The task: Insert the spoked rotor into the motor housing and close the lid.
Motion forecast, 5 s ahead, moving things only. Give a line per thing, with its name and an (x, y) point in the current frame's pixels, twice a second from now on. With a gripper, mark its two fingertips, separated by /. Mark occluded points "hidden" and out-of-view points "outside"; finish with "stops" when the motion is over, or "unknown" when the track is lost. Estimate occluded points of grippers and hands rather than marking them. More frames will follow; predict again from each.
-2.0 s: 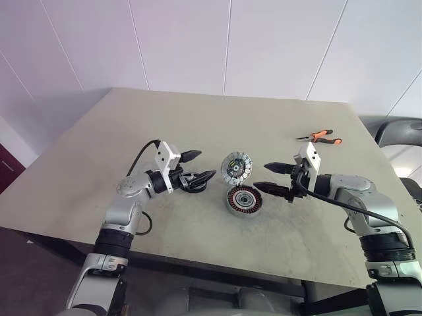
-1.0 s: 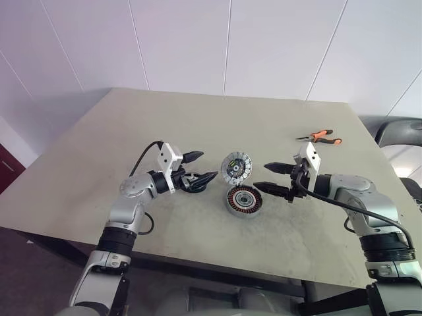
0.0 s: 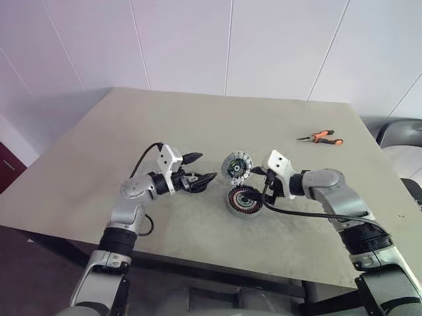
right gripper: (251, 171)/(241, 193) (250, 176)/(241, 199) (247, 179)/(241, 201) (248, 183)/(242, 200) (253, 184)/(249, 201) (292, 182)/(283, 198) (287, 184)/(278, 200) (274, 184)/(266, 201) (278, 185)/(269, 201) (280, 187)/(270, 202) (277, 189)/(273, 196)

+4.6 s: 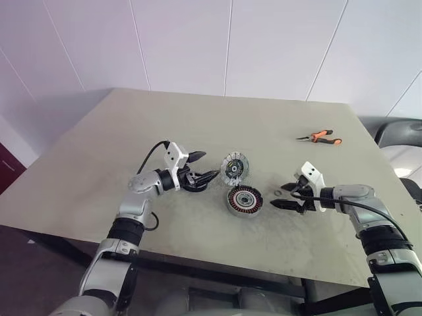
small metal ring: (277, 193) (273, 191) (263, 195) (250, 209) (253, 204) (255, 199) (241, 197) (228, 194) (228, 194) (238, 196) (242, 197)
left gripper: (206, 153)/(220, 171) (206, 157)/(220, 176) (202, 161)/(215, 180) (201, 159)/(214, 177) (207, 156)/(221, 175) (216, 154)/(231, 172) (217, 155)/(231, 173) (217, 155)/(231, 173) (216, 156)/(230, 175) (213, 159)/(226, 177) (212, 160)/(225, 178)
right gripper: (280, 187)/(270, 202) (275, 188)/(272, 194) (264, 192)/(262, 197) (250, 205)/(248, 211) (253, 200)/(251, 206) (256, 196)/(254, 203) (242, 194)/(240, 200) (228, 191)/(225, 197) (229, 191)/(226, 196) (239, 192)/(235, 198) (243, 193)/(239, 199)

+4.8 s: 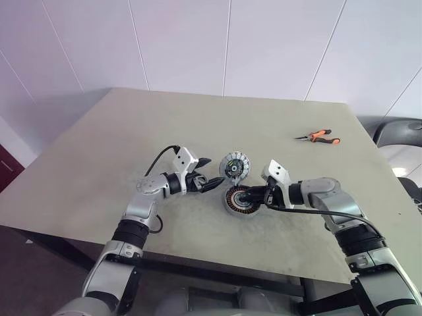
round lid with circuit board: (235, 168) (235, 168) (235, 168) (234, 168) (232, 169) (230, 170) (230, 170) (232, 170) (249, 173) stops
small metal ring: (242, 197) (242, 198) (242, 198) (242, 199) (243, 199) (244, 199) (244, 199) (243, 200) (239, 204) stops
left gripper: (212, 160)/(225, 178) (211, 160)/(225, 178) (211, 159)/(225, 178) (211, 160)/(225, 178) (212, 161)/(226, 179) (212, 163)/(226, 180) (212, 163)/(225, 181) (211, 164)/(226, 181) (212, 165)/(226, 182) (209, 162)/(223, 179) (200, 155)/(215, 164)
right gripper: (243, 193)/(239, 198) (243, 193)/(239, 200) (244, 192)/(239, 201) (243, 190)/(239, 204) (241, 191)/(238, 202) (239, 192)/(237, 199) (241, 192)/(240, 198) (241, 197)/(239, 200) (231, 200)/(230, 203) (244, 192)/(243, 194) (259, 174)/(259, 176)

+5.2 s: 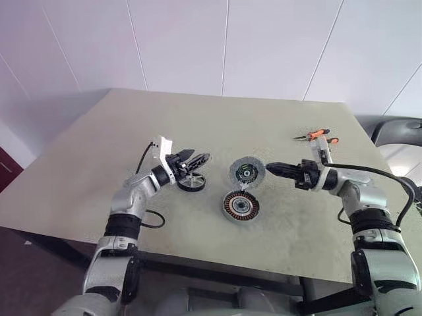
spoked rotor: (191, 182) (191, 182) (189, 182) (191, 182) (194, 183) (197, 185) (208, 193) (208, 191) (185, 147) (207, 132) (230, 149)
left gripper: (194, 151)/(210, 155) (201, 140)/(204, 141) (194, 139)/(196, 140) (193, 148)/(195, 150) (192, 157)/(194, 159) (195, 165)/(196, 167) (214, 176)/(212, 181) (214, 178)/(213, 182) (185, 134)/(186, 138) (205, 116)/(206, 120) (230, 131)/(230, 136)
right gripper: (266, 165)/(266, 167) (270, 161)/(270, 163) (270, 161)/(269, 163) (264, 162)/(263, 165) (258, 163)/(257, 166) (251, 164)/(251, 166) (242, 162)/(242, 165) (240, 162)/(239, 165) (244, 162)/(243, 165) (265, 156)/(265, 159) (283, 156)/(282, 159)

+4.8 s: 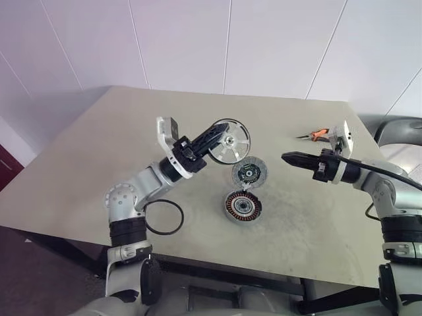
spoked rotor: (228, 142) (233, 159) (238, 177) (241, 188) (234, 192) (226, 195) (230, 195) (234, 195) (238, 196) (242, 197) (245, 200)
left gripper: (228, 124)/(228, 128) (234, 142)/(233, 147) (240, 161)/(239, 166) (243, 172)/(243, 176) (236, 178)/(236, 182) (226, 183)/(226, 188) (231, 183)/(231, 187) (235, 183)/(235, 187) (239, 182)/(239, 187) (244, 184)/(243, 188) (248, 187)/(248, 192)
right gripper: (282, 155)/(282, 157) (284, 158)/(283, 160) (285, 161)/(284, 163) (285, 162)/(284, 165) (283, 164)/(283, 166) (283, 167)/(282, 168) stops

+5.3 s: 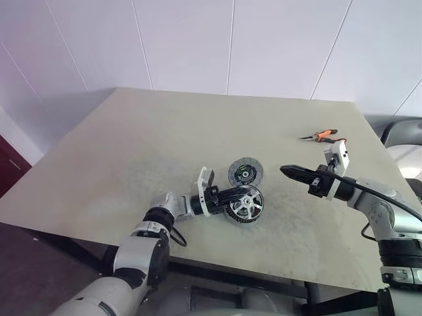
motor housing with copper coils: (243, 209) (242, 209) (242, 209) (241, 209) (242, 209) (241, 209) (240, 209) (240, 209) (240, 209) (243, 203) (255, 178)
round lid with circuit board: (246, 174) (245, 173) (246, 174) (246, 173) (247, 174) (245, 174) (245, 173) (245, 173) (245, 173) (247, 174) (256, 176)
left gripper: (250, 190)/(249, 194) (249, 186)/(250, 191) (248, 179)/(251, 186) (251, 174)/(252, 181) (250, 191)/(250, 194) (244, 173)/(245, 176) (233, 170)/(234, 172) (218, 168)/(219, 170) (208, 166)/(208, 168) (202, 165)/(203, 167) (202, 165)/(203, 167)
right gripper: (280, 167)/(280, 169) (279, 167)/(279, 169) (278, 167)/(277, 170) (276, 167)/(275, 170) (273, 167)/(272, 170) (263, 175)/(263, 177) (243, 206)/(243, 210) (244, 195)/(245, 204) (253, 200)/(260, 230) (255, 198)/(258, 220) (272, 176)/(268, 199)

